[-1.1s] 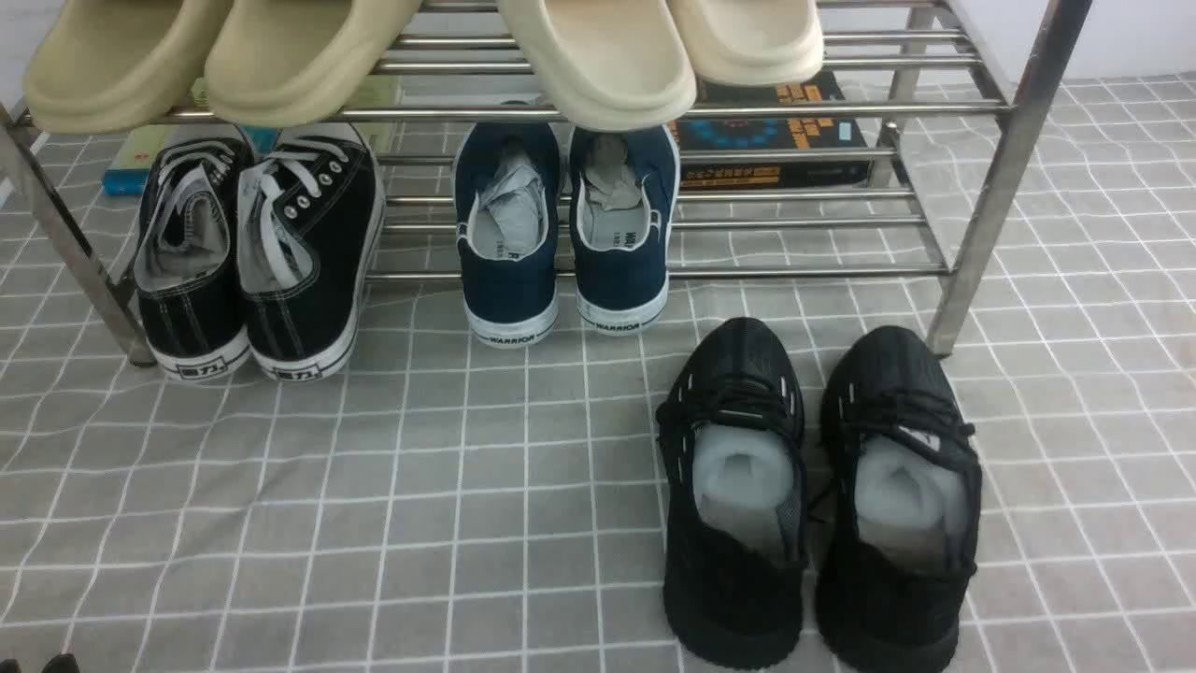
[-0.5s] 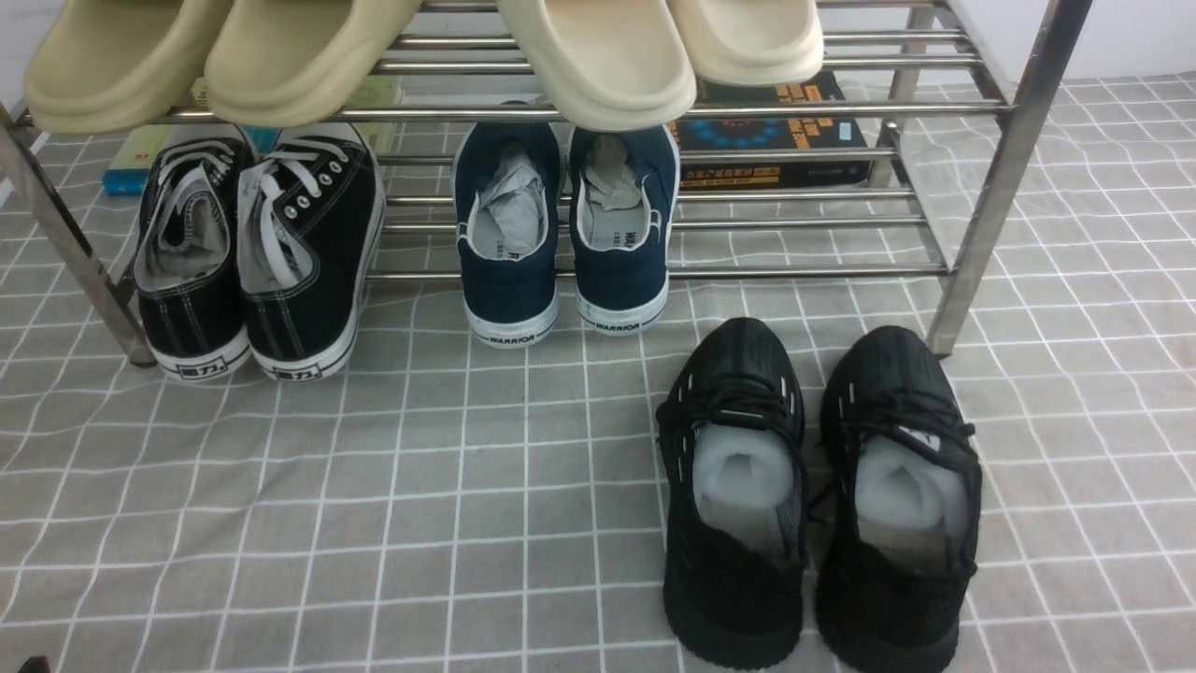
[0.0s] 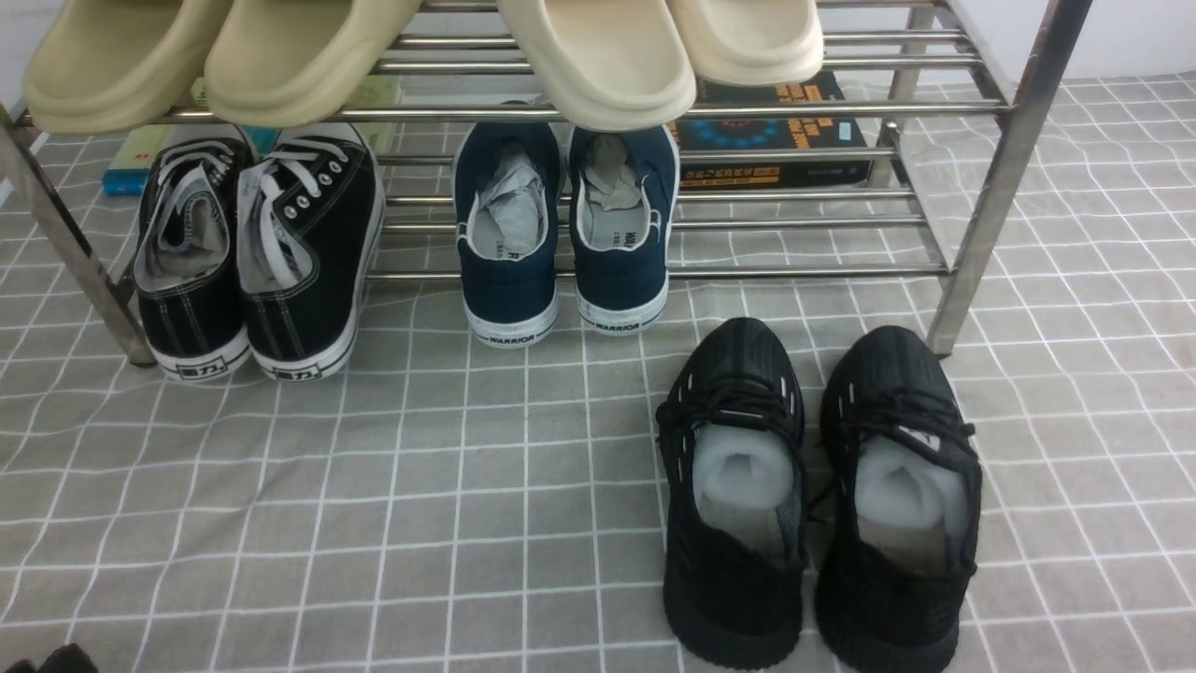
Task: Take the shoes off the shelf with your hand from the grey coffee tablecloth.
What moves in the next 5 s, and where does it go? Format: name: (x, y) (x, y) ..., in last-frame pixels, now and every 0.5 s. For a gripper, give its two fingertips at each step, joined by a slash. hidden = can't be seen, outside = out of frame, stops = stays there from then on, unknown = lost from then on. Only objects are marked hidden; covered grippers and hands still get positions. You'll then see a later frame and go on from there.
black canvas sneaker with white laces: (194, 252) (194, 252) (194, 252) (194, 252) (194, 257) (139, 337) (111, 458) (117, 511) stops
black canvas sneaker with white laces: (310, 247) (310, 247) (310, 247) (310, 247) (310, 247) (310, 247) (310, 247) (310, 247) (309, 251) (297, 315) (275, 430)
robot's left gripper: outside/(73, 663) (84, 630)/(91, 610) (3, 382)/(19, 369) (98, 314)/(165, 273) (102, 325)/(161, 287) (60, 323)/(63, 321) (13, 539)/(17, 537) outside/(34, 474) (192, 306)/(255, 272) (225, 367)/(228, 365) (189, 551)/(192, 549)

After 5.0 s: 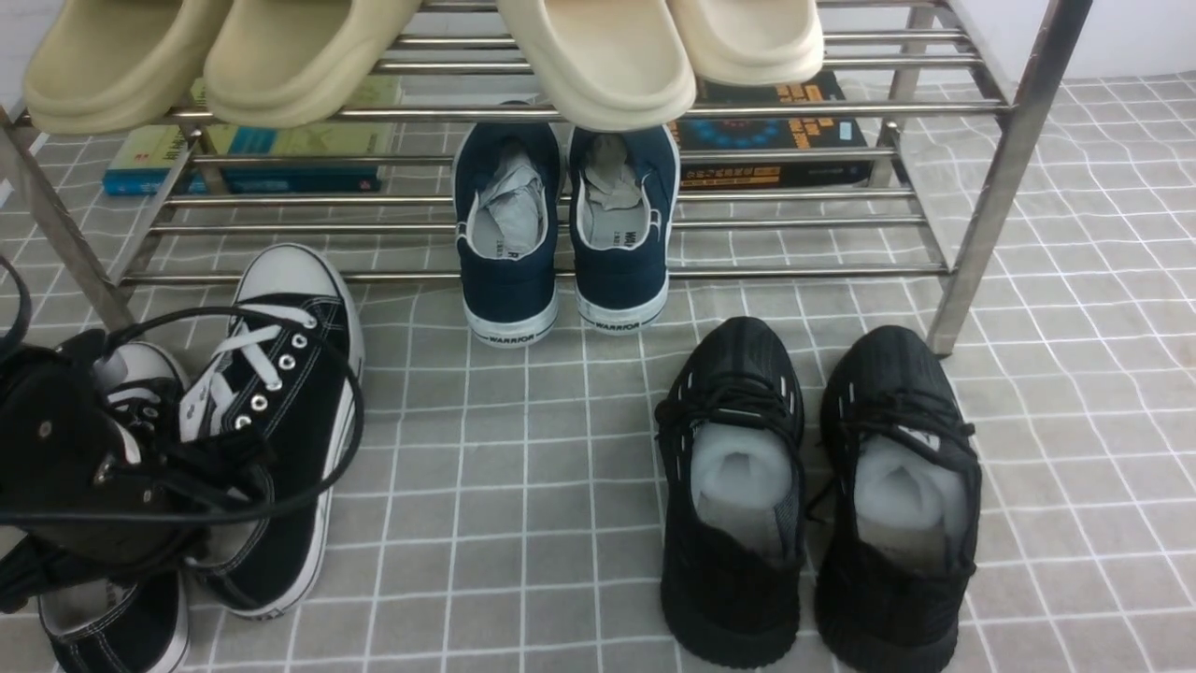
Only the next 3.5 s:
black canvas sneaker with white laces: (275, 430) (250, 505) (245, 516) stops
robot's left gripper: (189, 551)/(192, 549) (164, 606)/(168, 603) (136, 602)/(182, 579) (51, 540)/(55, 540) (50, 598)/(51, 598) (94, 655)/(97, 654) (64, 669)/(70, 668) (62, 670)/(70, 669)

